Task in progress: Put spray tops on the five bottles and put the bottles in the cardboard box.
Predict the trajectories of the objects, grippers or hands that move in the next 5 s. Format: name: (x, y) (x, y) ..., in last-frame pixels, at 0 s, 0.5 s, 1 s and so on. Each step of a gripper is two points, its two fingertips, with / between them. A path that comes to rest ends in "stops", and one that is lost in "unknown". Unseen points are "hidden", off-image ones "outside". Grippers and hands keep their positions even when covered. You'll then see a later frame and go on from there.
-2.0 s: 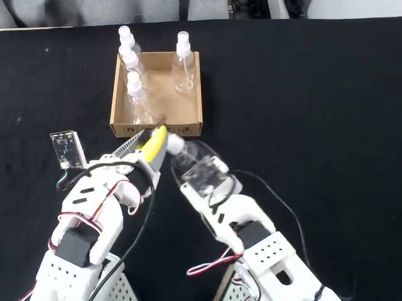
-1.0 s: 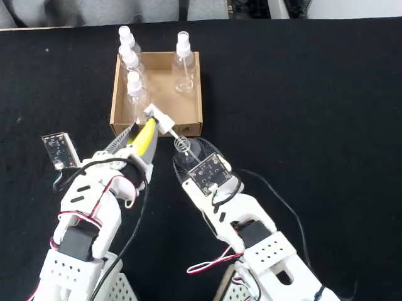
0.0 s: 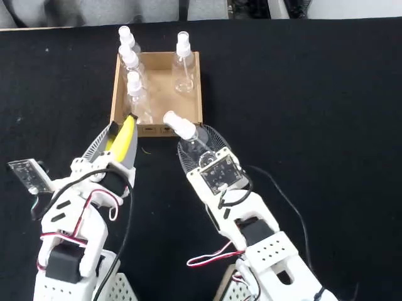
clear plastic bottle: (200, 148) (185, 157) (173, 168) (174, 165) (180, 161) (185, 161) (189, 160) (191, 159) stops
white spray top: (182, 126) (165, 138) (153, 152) (160, 159) (164, 154) (168, 150) (171, 147) (174, 145) stops
left gripper: (114, 121)/(134, 115) (104, 119)/(124, 110) (112, 119)/(132, 112) (125, 120)/(146, 115) (124, 122)/(144, 117) (116, 121)/(136, 116) (112, 134)/(132, 128) (109, 151)/(129, 145) (108, 169)/(127, 164) (112, 192)/(128, 192) (113, 202)/(127, 203)
right gripper: (179, 142)/(200, 125) (164, 151)/(183, 133) (149, 161)/(168, 142) (149, 162)/(168, 142) (155, 159)/(175, 138) (161, 157)/(182, 137) (165, 154)/(185, 137) (168, 152)/(188, 136) stops

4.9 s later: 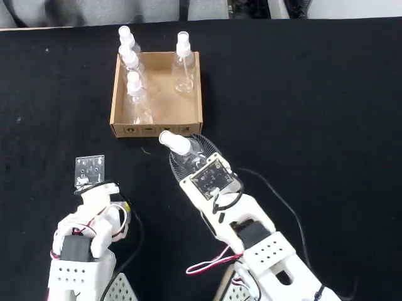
clear plastic bottle: (193, 157) (193, 157) (193, 157) (193, 157) (195, 158) (198, 159) (199, 159) (200, 155) (200, 150) (199, 139) (199, 115)
white spray top: (176, 143) (176, 143) (176, 143) (176, 143) (179, 143) (182, 143) (184, 141) (186, 134) (187, 126) (188, 113) (191, 93)
right gripper: (171, 150)/(190, 135) (171, 151)/(191, 135) (171, 151)/(191, 135) (171, 151)/(191, 135) (174, 152)/(194, 137) (178, 154)/(196, 139) (181, 154)/(199, 140) (181, 152)/(200, 138) (182, 149)/(202, 137) (179, 135)/(203, 119) (175, 105)/(202, 88)

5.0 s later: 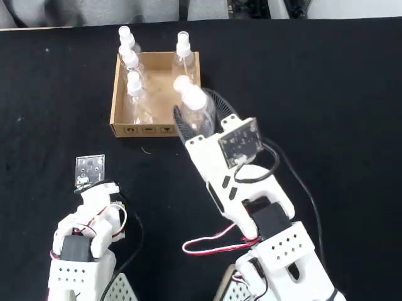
clear plastic bottle: (199, 115) (194, 104) (189, 94) (185, 86) (184, 84) (183, 88) (183, 94) (184, 97) (185, 96) stops
white spray top: (191, 93) (187, 82) (183, 72) (180, 64) (179, 62) (178, 66) (178, 73) (179, 75) (181, 73) (183, 72) (185, 72)
right gripper: (175, 105)/(202, 88) (171, 94)/(199, 79) (167, 83)/(195, 70) (164, 76)/(192, 65) (165, 76)/(191, 65) (166, 79)/(191, 70) (166, 86)/(190, 77) (167, 88)/(192, 79) (168, 88)/(196, 78) (169, 87)/(200, 77) (170, 88)/(205, 77)

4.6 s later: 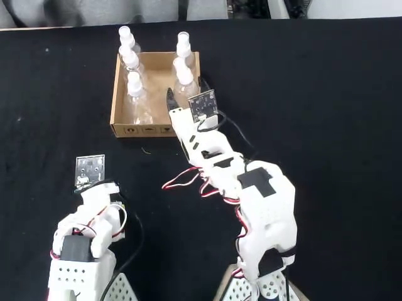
clear plastic bottle: (187, 95) (188, 96) (188, 97) (189, 99) (187, 102) (186, 105) stops
white spray top: (183, 71) (185, 73) (186, 74) (186, 76) (184, 79) (182, 82) stops
right gripper: (169, 87)/(201, 77) (170, 88)/(206, 77) (172, 89)/(212, 77) (174, 91)/(216, 78) (178, 95)/(220, 82) (182, 99)/(225, 85) (188, 100)/(221, 88) (194, 100)/(212, 93) (202, 99)/(212, 95) (246, 91)/(258, 88) (254, 106)/(264, 104)

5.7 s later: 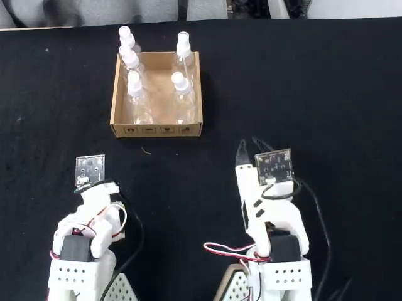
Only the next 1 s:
right gripper: (243, 139)/(252, 137) (242, 180)/(254, 175) (243, 206)/(255, 200)

